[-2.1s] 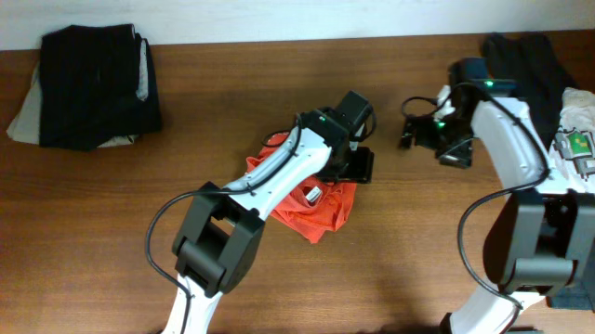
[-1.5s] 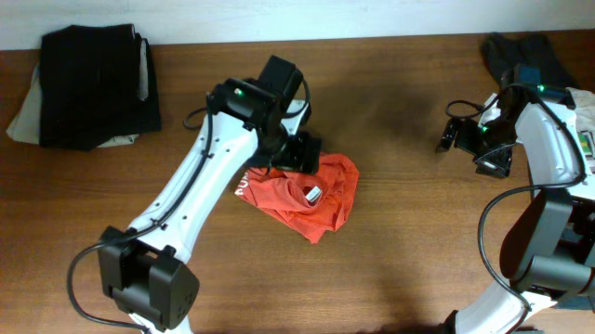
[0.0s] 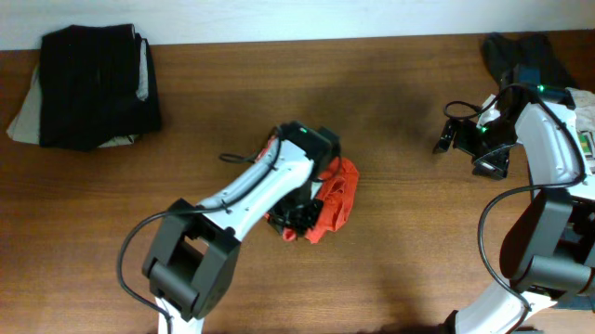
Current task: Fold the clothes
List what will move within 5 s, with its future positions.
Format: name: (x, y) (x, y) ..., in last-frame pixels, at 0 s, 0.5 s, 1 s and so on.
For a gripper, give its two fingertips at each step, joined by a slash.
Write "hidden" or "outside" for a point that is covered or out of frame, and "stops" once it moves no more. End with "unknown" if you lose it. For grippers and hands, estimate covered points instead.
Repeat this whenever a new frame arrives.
red T-shirt with white lettering: (299, 187) (299, 187) (299, 187) (299, 187) (299, 187) (299, 187) (303, 187) (316, 187) (328, 188) stops
robot's left gripper: (283, 234)/(297, 239) (243, 173)/(266, 174) (179, 192)/(221, 179) (174, 203)/(214, 188) stops
robot's right gripper: (434, 151)/(472, 171) (421, 153)/(456, 172) (328, 176)/(367, 172) (275, 191)/(314, 172) (282, 178)/(303, 170) (300, 176)/(300, 175) (353, 165)/(354, 165) (372, 191)/(373, 191) (393, 196)/(410, 196) (306, 220)/(330, 200) (299, 235)/(319, 209)

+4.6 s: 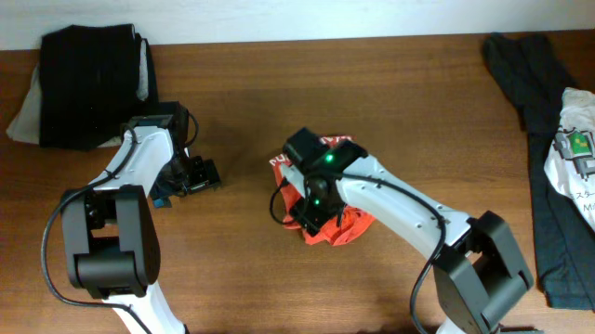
red T-shirt with white lettering: (331, 188) (331, 188) (331, 190) (331, 196) (332, 212) (332, 216) (332, 216) (336, 218) (355, 222) (381, 227) (391, 227)
robot's right gripper: (304, 227)/(327, 204) (299, 232)/(318, 206) (309, 216)/(310, 215) (326, 225)/(327, 225) (346, 263)/(346, 263) (368, 238)/(409, 236) (346, 243)/(370, 245) (351, 241)/(361, 243) (389, 241)/(390, 241) (414, 234)/(416, 235) (429, 196)/(467, 213)

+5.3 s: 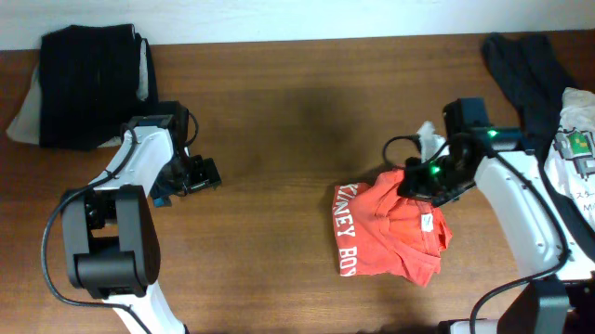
red T-shirt with white lettering: (391, 227) (392, 227) (392, 225) (397, 226) (408, 226) (416, 226) (416, 226) (416, 226) (416, 226) (409, 217) (320, 164)
robot's left gripper: (173, 204)/(213, 189) (173, 204)/(213, 189) (173, 204)/(213, 188) (173, 204)/(213, 189) (173, 206)/(213, 191) (196, 199)/(234, 184) (308, 196)/(343, 196) (354, 226)/(389, 227) (369, 228)/(404, 228) (371, 220)/(386, 220) (285, 159)/(287, 159)
robot's right gripper: (398, 192)/(400, 192) (354, 200)/(354, 200) (382, 153)/(382, 153) (382, 193)/(382, 193) (379, 238)/(379, 238) (413, 210)/(418, 213) (481, 133)/(524, 157) (514, 137)/(555, 167) stops

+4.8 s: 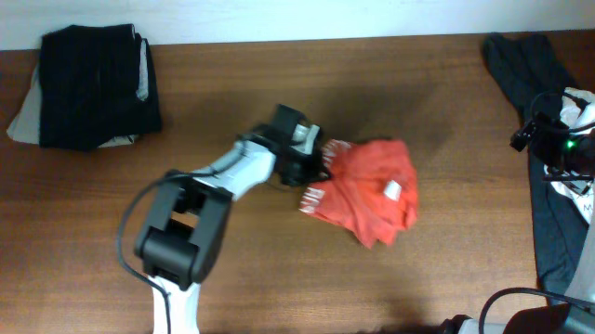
red T-shirt with white lettering: (364, 188) (253, 127) (177, 89) (115, 57) (104, 51) (96, 44) (104, 42) (104, 41) (99, 53) (93, 65) (90, 72)
robot's left gripper: (327, 177)/(329, 177) (221, 116)/(223, 116) (126, 60)/(129, 60) (77, 51)/(80, 51) (69, 47)/(72, 47) (61, 37)/(64, 36) (83, 32)/(86, 32) (88, 18)/(91, 17) (82, 24)/(85, 23) (55, 83)/(63, 80) (20, 70)/(32, 65)

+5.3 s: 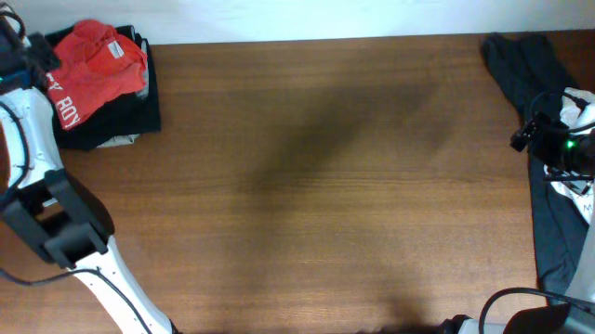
robot's left gripper: (33, 52)/(33, 52) (69, 93)/(71, 93) outside (82, 11)/(106, 11) (96, 41)/(122, 30) (165, 110)/(213, 127) (180, 190)/(229, 212) (163, 209)/(213, 214) stops
robot's right gripper: (514, 137)/(555, 167) (514, 137)/(555, 167) (514, 137)/(555, 167) (514, 137)/(555, 167) (514, 137)/(555, 167) (514, 137)/(555, 166) (514, 136)/(556, 166) (514, 136)/(556, 166) (514, 136)/(556, 166) (514, 137)/(555, 167) (506, 131)/(560, 154)

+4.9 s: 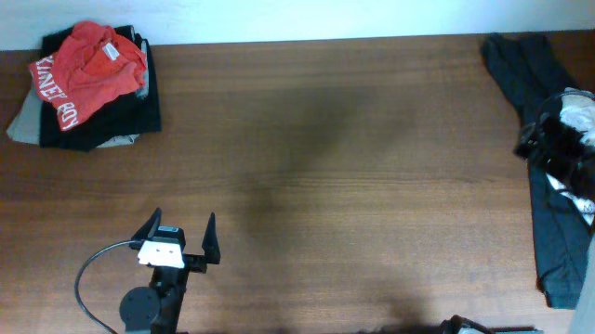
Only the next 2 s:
robot's right gripper: (521, 129)/(570, 158) (489, 204)/(555, 213) (437, 199)/(484, 202) (424, 199)/(468, 199) (425, 200)/(469, 202)

